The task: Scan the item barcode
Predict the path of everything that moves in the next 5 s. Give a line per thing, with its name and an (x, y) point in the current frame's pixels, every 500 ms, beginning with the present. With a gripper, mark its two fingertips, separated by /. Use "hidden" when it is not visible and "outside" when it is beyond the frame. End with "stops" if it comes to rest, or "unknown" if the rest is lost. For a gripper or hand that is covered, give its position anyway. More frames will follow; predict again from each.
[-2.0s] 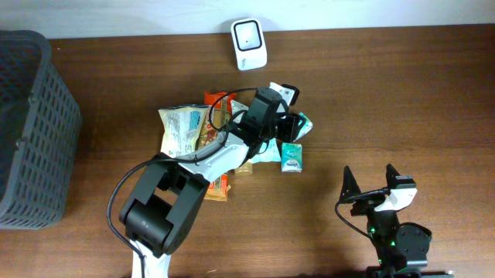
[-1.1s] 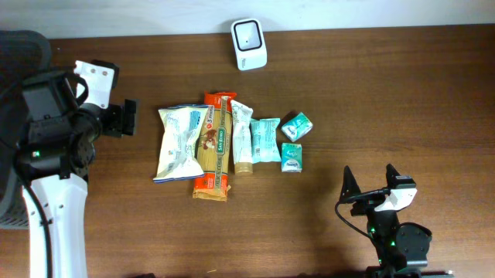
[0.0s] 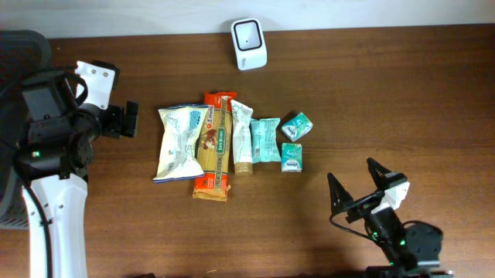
small teal tissue pack: (292, 158) (292, 158) (292, 158) (292, 158) (292, 158) (292, 158) (294, 159) (298, 161) (298, 162) (296, 160) (286, 132)
right gripper: (329, 173)/(369, 158) (340, 151)/(330, 122) (312, 151)/(314, 126) (325, 159)/(325, 125) (295, 152)/(297, 125) (299, 154)/(299, 129) (295, 161)/(295, 139) (297, 162)/(299, 141) (297, 170)/(303, 152) (297, 168)/(302, 153) (288, 144)/(291, 135)

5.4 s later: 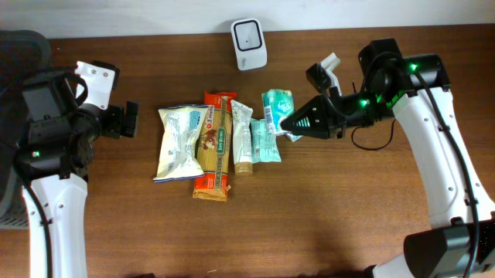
small teal tissue pack: (278, 111) (265, 97) hidden hidden hidden (259, 12) (295, 48) (344, 96) (377, 128) stops
right gripper: (282, 127)/(282, 122) (269, 104)/(270, 98) (253, 41)/(256, 38) (250, 30)/(254, 28) (251, 32)/(254, 30) (259, 29)/(260, 23) (298, 58)/(298, 51) (349, 99)/(347, 92) (371, 125)/(371, 120) (340, 124)/(345, 120) (308, 123)/(320, 120)

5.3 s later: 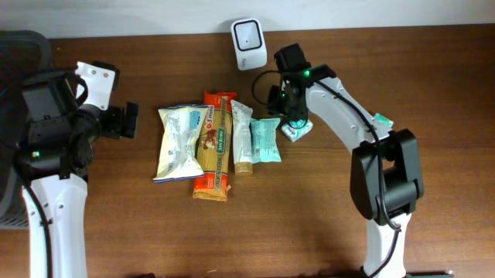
small teal tissue pack: (297, 127) (297, 129) (299, 129) (300, 130) (298, 133) (297, 119) (295, 78) (309, 54) (299, 56) hidden hidden
light teal wipes packet: (265, 140) (266, 145) (267, 149) stops
right gripper: (287, 122)/(302, 120) (285, 131)/(302, 134) (296, 122)/(302, 114) (303, 124)/(304, 110) (301, 137)/(304, 126) (300, 125)/(302, 118) (300, 86)/(300, 83) (313, 66)/(313, 61) (304, 66)/(304, 62) (269, 42)/(272, 39) (243, 26)/(247, 24)

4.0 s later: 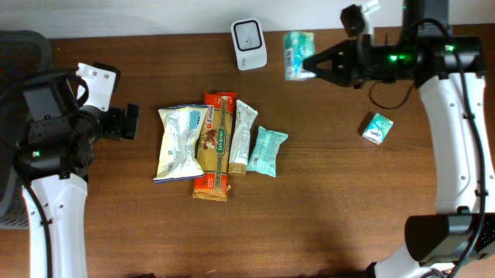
small teal tissue pack: (299, 56) hidden hidden hidden hidden hidden hidden (241, 33) (299, 56) (336, 124) (343, 130)
right gripper: (304, 66)/(304, 62) (269, 42)/(272, 39) (243, 26)/(247, 24) (247, 32)/(252, 30) (250, 32)/(254, 30) (253, 32)/(258, 30) (252, 33)/(257, 31) (241, 46)/(242, 41) (305, 63)/(306, 57) (336, 124)/(336, 117) (311, 127)/(310, 120)

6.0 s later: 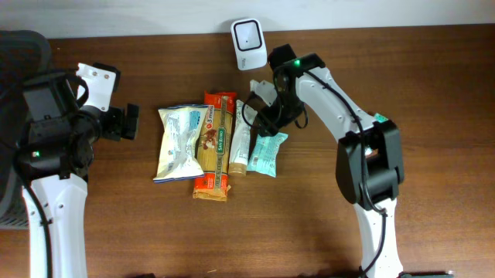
light teal wipes packet: (267, 151) (273, 150) (280, 149) (285, 144) (290, 138) (292, 137) (290, 127) (282, 77) (259, 79) hidden (255, 12)
right gripper: (263, 135)/(258, 127) (277, 138)/(272, 131) (292, 141)/(287, 134) (299, 134)/(295, 127) (305, 124)/(301, 118) (304, 126)/(302, 121) (301, 122)/(299, 117) (295, 72)/(294, 68) (268, 64)/(268, 59) (240, 19)/(245, 15) (249, 16)/(254, 15)

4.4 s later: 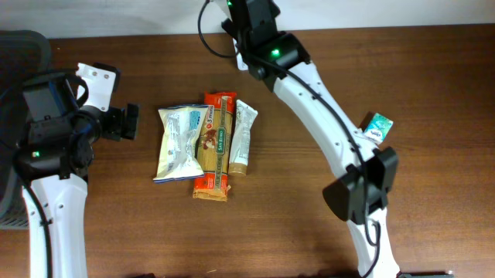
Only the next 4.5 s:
light teal wipes packet: hidden hidden (254, 16) (252, 21) (274, 35) (328, 72) (374, 127) (375, 131) (376, 135) (377, 137)
right gripper: (238, 19)/(244, 15) (247, 17)/(252, 15) (251, 18)/(256, 17) (250, 21)/(255, 20) (276, 36)/(280, 33) (340, 75)/(340, 68) (384, 120)/(381, 115) (323, 130)/(324, 119) (262, 140)/(266, 122) (237, 151)/(241, 129)

